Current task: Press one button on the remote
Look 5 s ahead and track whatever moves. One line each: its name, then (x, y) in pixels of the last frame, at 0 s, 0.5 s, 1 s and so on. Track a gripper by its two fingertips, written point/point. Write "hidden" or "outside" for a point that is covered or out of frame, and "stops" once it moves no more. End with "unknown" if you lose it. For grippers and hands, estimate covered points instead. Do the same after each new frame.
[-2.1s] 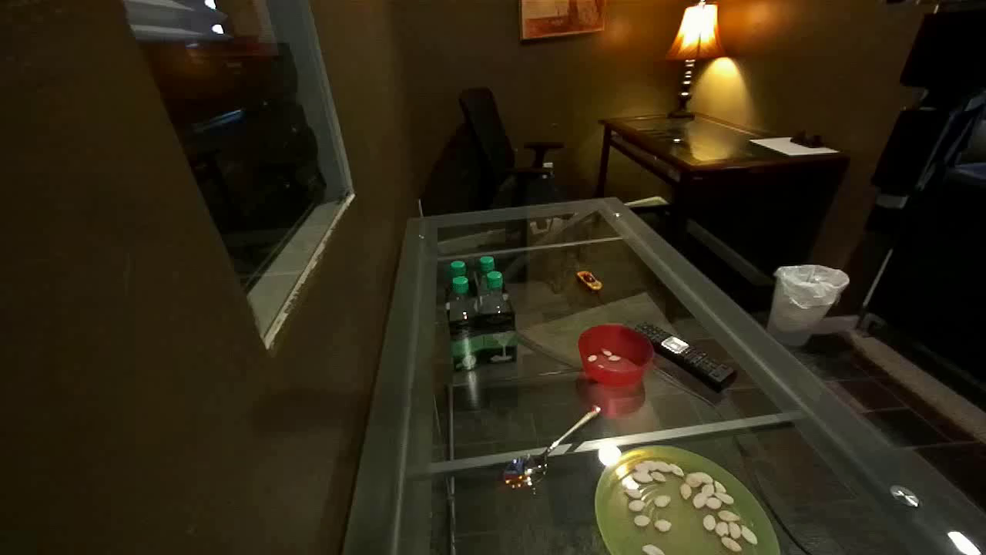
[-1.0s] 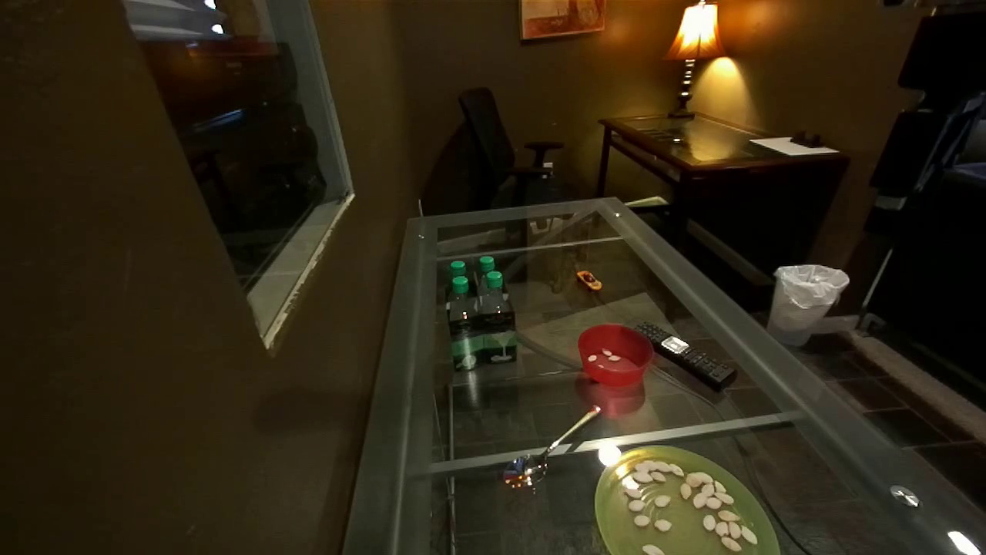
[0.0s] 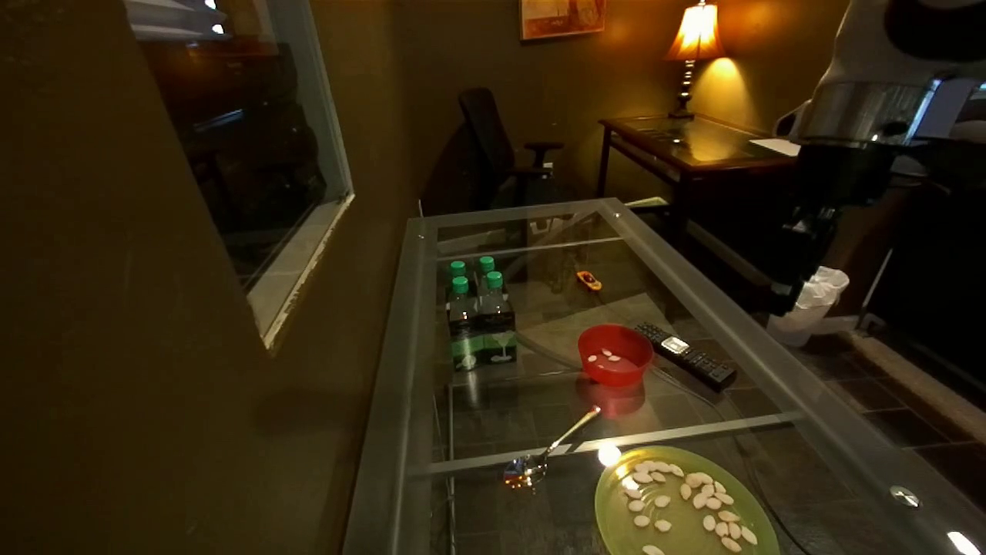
gripper: (783, 307)/(775, 312) (752, 346)/(751, 347) (738, 355)/(737, 355) (741, 350)/(740, 351) (737, 338)/(737, 338) (718, 342)/(718, 342) (713, 353)/(712, 353) stops

